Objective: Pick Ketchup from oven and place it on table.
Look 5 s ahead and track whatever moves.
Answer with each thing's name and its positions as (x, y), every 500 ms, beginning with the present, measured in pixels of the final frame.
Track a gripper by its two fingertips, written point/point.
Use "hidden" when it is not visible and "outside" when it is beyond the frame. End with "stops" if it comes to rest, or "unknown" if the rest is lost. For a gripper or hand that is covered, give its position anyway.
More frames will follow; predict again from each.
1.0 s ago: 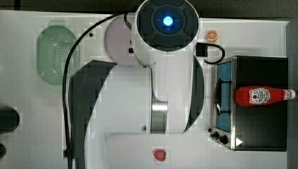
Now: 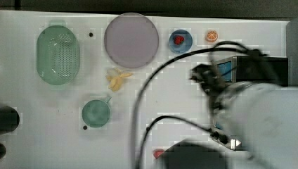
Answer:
gripper: (221, 111)/(202, 78) (267, 120)/(262, 91) (273, 109)/(272, 82) (262, 98)/(261, 74) (263, 101)/(263, 78) (265, 96)/(265, 78) (266, 92)/(264, 73) (229, 81)/(220, 59) (154, 82)/(139, 67) (150, 99)/(138, 88) (166, 100)/(157, 88)

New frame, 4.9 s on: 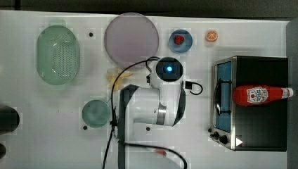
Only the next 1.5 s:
gripper: (165, 99)/(155, 87) (162, 106)/(150, 93) (158, 96)/(144, 81) (166, 66)/(147, 44)

